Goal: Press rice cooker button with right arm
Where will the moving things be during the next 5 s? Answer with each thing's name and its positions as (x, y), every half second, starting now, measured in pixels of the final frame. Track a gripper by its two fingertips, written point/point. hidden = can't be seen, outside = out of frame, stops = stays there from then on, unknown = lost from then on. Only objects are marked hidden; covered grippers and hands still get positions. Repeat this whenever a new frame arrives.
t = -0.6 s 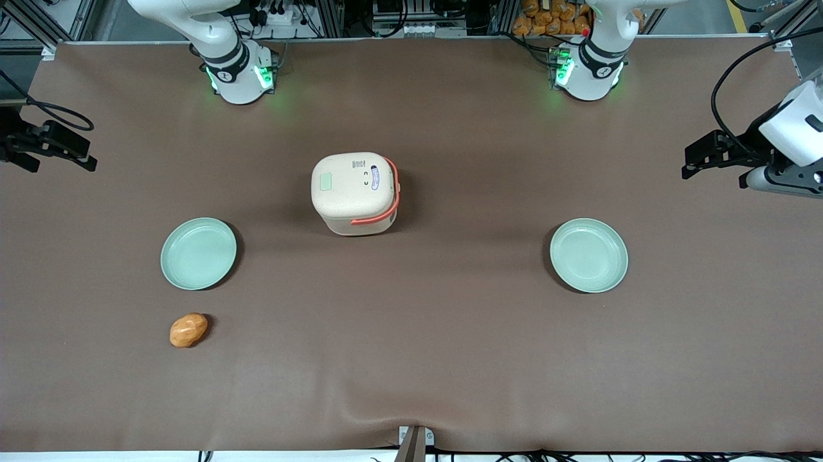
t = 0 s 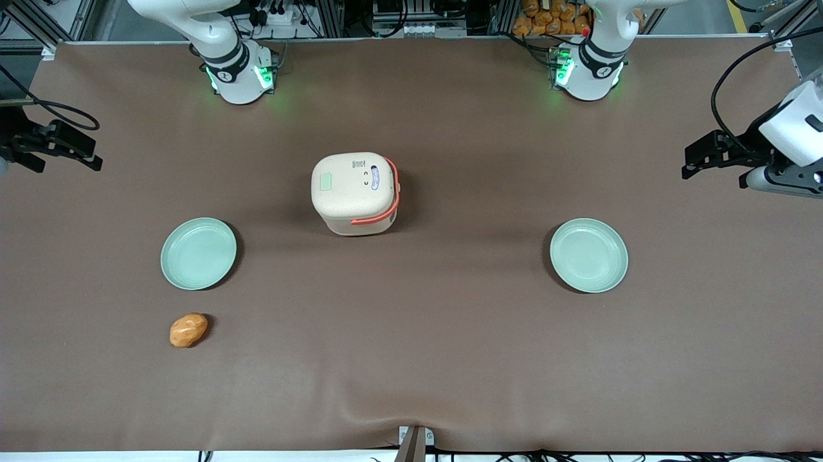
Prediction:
white rice cooker lid: (354, 185) (354, 185) (354, 185) (354, 185) (354, 185) (354, 185) (354, 184) (354, 183) (359, 178) (370, 170) (381, 162)
left gripper: (102, 162)/(99, 169) (173, 159)/(171, 165) (245, 156)/(242, 161) (294, 160)/(292, 164) (320, 168)/(317, 172) (328, 174)/(326, 178) (329, 178)/(326, 182) (328, 177)/(326, 180) (288, 173)/(286, 177) (203, 166)/(200, 172) (117, 159)/(114, 167)

